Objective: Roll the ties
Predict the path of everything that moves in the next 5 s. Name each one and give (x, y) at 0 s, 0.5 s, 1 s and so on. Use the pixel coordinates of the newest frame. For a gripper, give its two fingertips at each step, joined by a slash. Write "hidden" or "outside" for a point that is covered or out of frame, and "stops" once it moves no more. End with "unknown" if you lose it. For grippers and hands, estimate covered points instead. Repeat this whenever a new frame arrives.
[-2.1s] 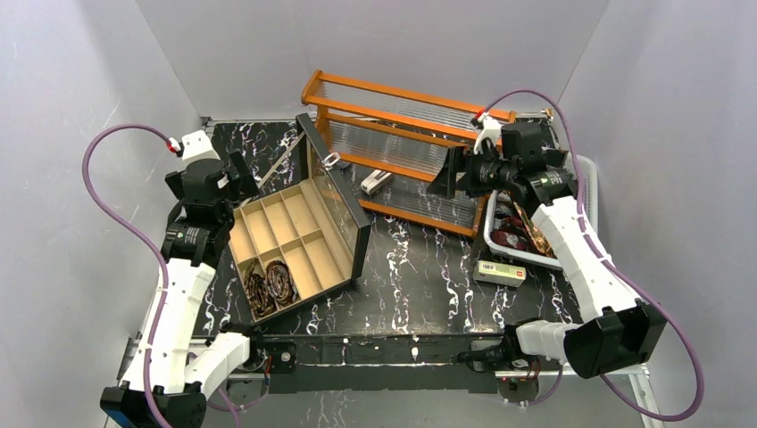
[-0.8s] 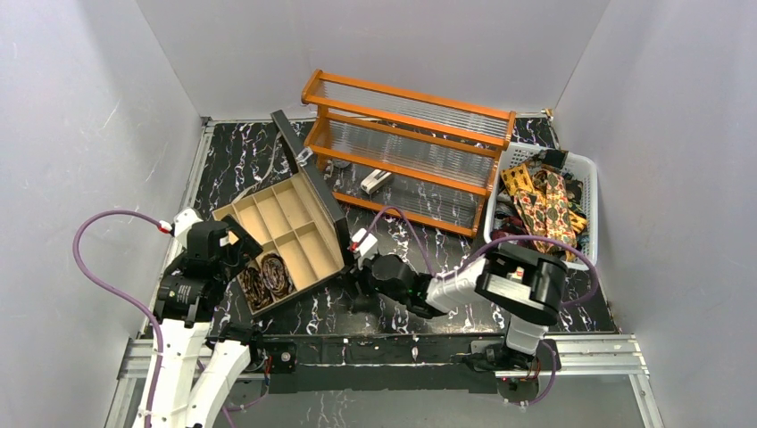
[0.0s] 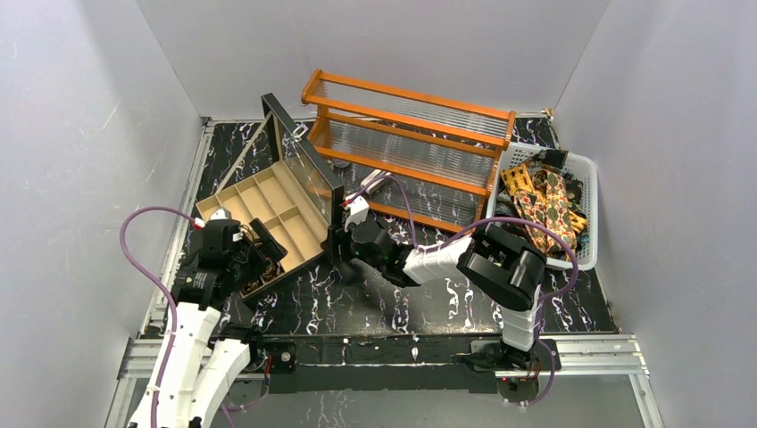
black compartment box with lid: (271, 208) (271, 208) (270, 201) (269, 189) (269, 182) stops
orange wooden rack: (408, 149) (408, 149) (408, 149) (408, 149) (408, 146) (409, 140) (409, 133) (409, 127) stops
small pale green carton: hidden hidden (499, 273) (499, 273) (499, 273) (499, 273) (499, 273) (499, 273) (499, 273) (505, 274) (516, 276)
white stapler: (376, 181) (376, 181) (376, 181) (376, 181) (377, 178) (380, 173) (382, 168) (384, 163) stops
robot's left gripper: (259, 272)/(285, 250) (278, 299)/(301, 276) (274, 289)/(295, 262) (260, 269)/(284, 246) (252, 251)/(277, 231) (251, 245)/(276, 223) (260, 249)/(287, 229) (264, 249)/(290, 229) (273, 258)/(298, 239) (278, 253)/(301, 234) (279, 254)/(303, 236)
robot's right gripper: (321, 244)/(338, 236) (318, 249)/(342, 236) (313, 230)/(341, 212) (306, 202)/(336, 186) (331, 196)/(362, 178) (404, 242)/(434, 241) (407, 214)/(436, 216) (410, 185)/(438, 186) (413, 202)/(441, 205) (435, 248)/(466, 255) (454, 259)/(487, 265)

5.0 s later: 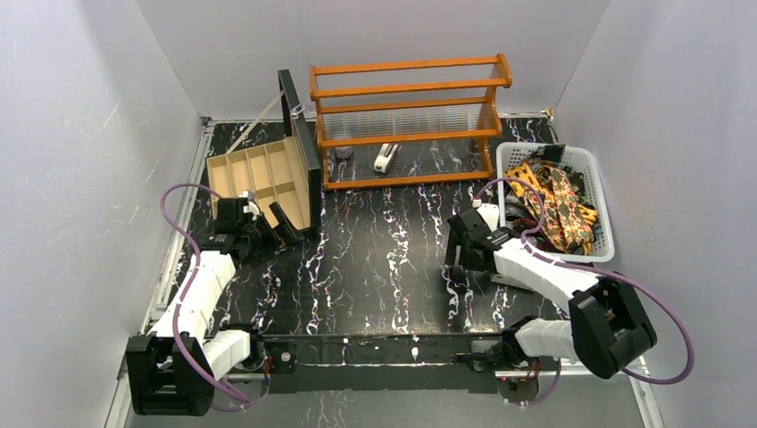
black compartment box with lid: (269, 182) (269, 182) (269, 182) (269, 182) (269, 182) (268, 180) (268, 169) stops
white basket of ties: (552, 201) (552, 201) (552, 195) (549, 175) (544, 160) stops
red and green patterned tie: (559, 213) (559, 211) (559, 203) (554, 182) (548, 166) stops
yellow patterned tie: (546, 194) (546, 194) (546, 189) (541, 171) (536, 154) stops
small pale green carton: (517, 277) (517, 277) (517, 277) (517, 277) (517, 277) (521, 277) (544, 281) stops
robot's left gripper: (279, 255)/(303, 236) (278, 256)/(302, 238) (276, 255)/(302, 238) (276, 256)/(301, 239) (274, 254)/(300, 237) (275, 251)/(300, 234) (274, 236)/(298, 219) (265, 233)/(289, 214) (273, 240)/(298, 223) stops
robot's right gripper: (455, 259)/(488, 266) (465, 244)/(496, 263) (501, 229)/(527, 255) (500, 211)/(526, 233) (482, 196)/(508, 215) (460, 257)/(490, 274) (494, 237)/(522, 258) (522, 152)/(544, 165) (523, 151)/(545, 159) (538, 146)/(561, 153) (551, 152)/(552, 152)

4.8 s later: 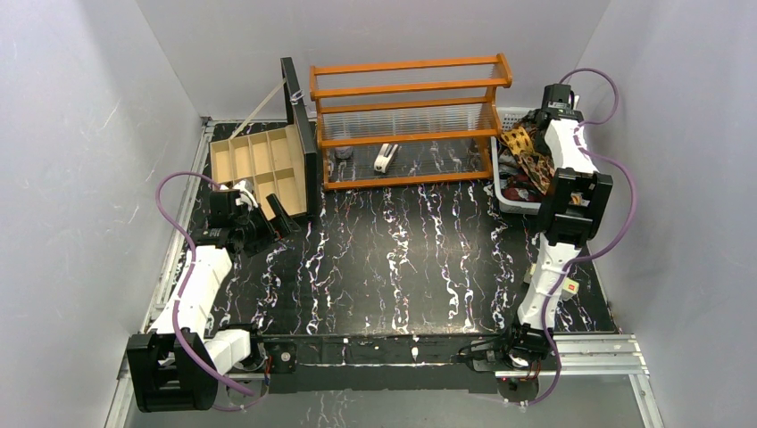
red and green patterned tie: (548, 166) (550, 163) (552, 153) (493, 180) (437, 229) (411, 260) (394, 280) (394, 280) (394, 280) (395, 275) (413, 277)
robot's left gripper: (275, 244)/(299, 228) (275, 244)/(299, 228) (275, 245)/(299, 229) (277, 247)/(301, 231) (281, 253)/(304, 237) (305, 266)/(330, 254) (312, 283)/(338, 271) (310, 287)/(336, 274) (299, 278)/(327, 263) (292, 281)/(320, 266) (292, 277)/(319, 260)
robot's right gripper: (547, 153)/(553, 154) (563, 134)/(563, 134) (554, 123)/(554, 124) (472, 164)/(472, 164) (386, 244)/(408, 238) (426, 262)/(458, 267) (432, 253)/(457, 259) (426, 247)/(443, 250) (426, 254)/(438, 254) (433, 241)/(433, 241) (487, 240)/(490, 241)

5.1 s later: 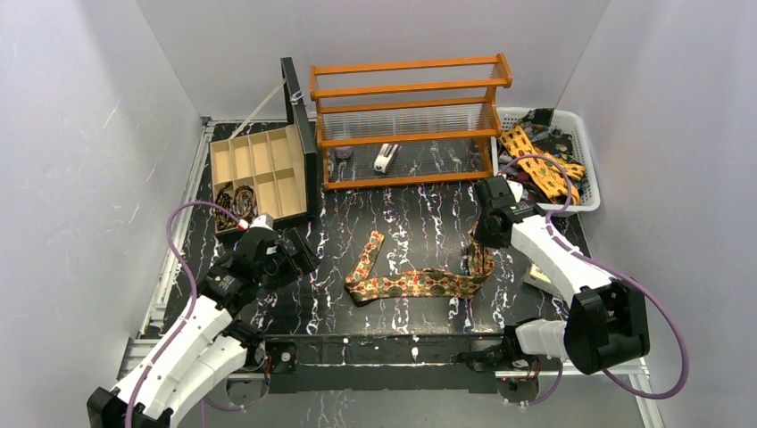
red and green patterned tie: (420, 278) (420, 278) (420, 278) (420, 278) (417, 279) (410, 266) (401, 277) (401, 278) (401, 278) (401, 273) (401, 259)
robot's left gripper: (295, 277)/(321, 261) (336, 256)/(365, 254) (358, 239)/(385, 244) (373, 241)/(382, 244) (351, 241)/(351, 241) (285, 248)/(286, 248) (254, 284)/(280, 260) (258, 277)/(287, 256) (261, 273)/(286, 249) (269, 275)/(289, 248) (276, 274)/(295, 247)
robot's right gripper: (484, 242)/(486, 243) (480, 241)/(482, 242) (479, 243)/(480, 243) (478, 241)/(480, 242) (481, 239)/(483, 240) (478, 202)/(480, 203) (482, 234)/(503, 248) (442, 210)/(459, 215) (383, 256)/(396, 248) (384, 298)/(392, 289) (395, 256)/(405, 251)

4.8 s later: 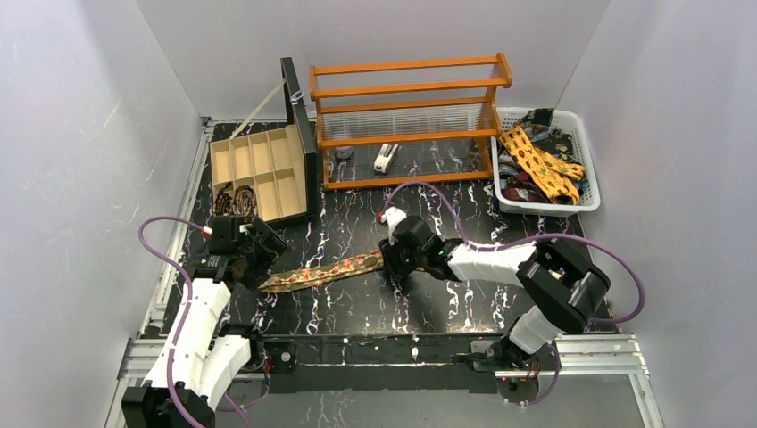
robot's left gripper: (272, 274)/(292, 247) (283, 281)/(301, 255) (284, 283)/(301, 256) (282, 286)/(297, 260) (281, 282)/(292, 264) (276, 281)/(284, 270) (282, 268)/(282, 268) (257, 263)/(257, 263) (257, 263)/(257, 263) (275, 270)/(275, 270) (268, 279)/(279, 266)
robot's right gripper: (385, 268)/(395, 262) (403, 252)/(413, 248) (410, 242)/(431, 236) (452, 249)/(472, 251) (450, 244)/(462, 243) (454, 243)/(467, 241) (451, 243)/(464, 240) (452, 230)/(475, 229) (470, 236)/(490, 241) (489, 231)/(509, 233) (480, 221)/(502, 223)

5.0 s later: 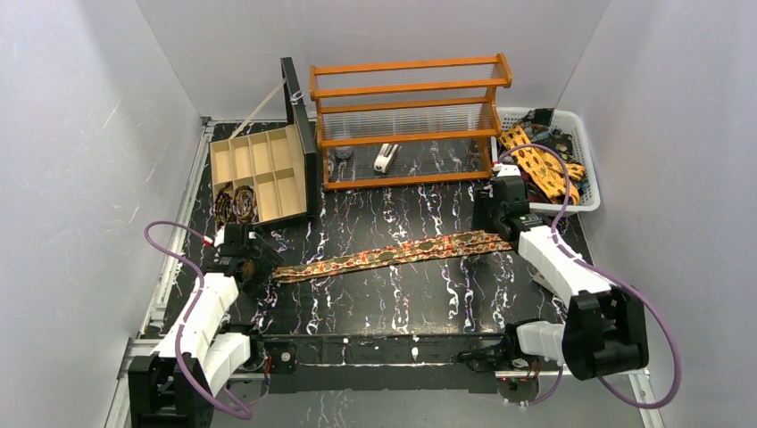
robot's left gripper: (265, 282)/(280, 263) (264, 281)/(279, 261) (264, 284)/(277, 262) (256, 290)/(267, 271) (258, 286)/(267, 270) (259, 284)/(270, 264) (270, 284)/(282, 265) (273, 283)/(282, 268) (267, 282)/(278, 265) (266, 282)/(278, 264) (280, 274)/(292, 259)
robot's right gripper: (474, 220)/(497, 222) (380, 237)/(388, 232) (316, 273)/(318, 270) (290, 269)/(290, 268) (284, 277)/(284, 276) (291, 257)/(307, 230) (337, 257)/(360, 236) (336, 269)/(340, 267) (316, 273)/(320, 272) (315, 269)/(319, 269) (333, 265)/(338, 265)

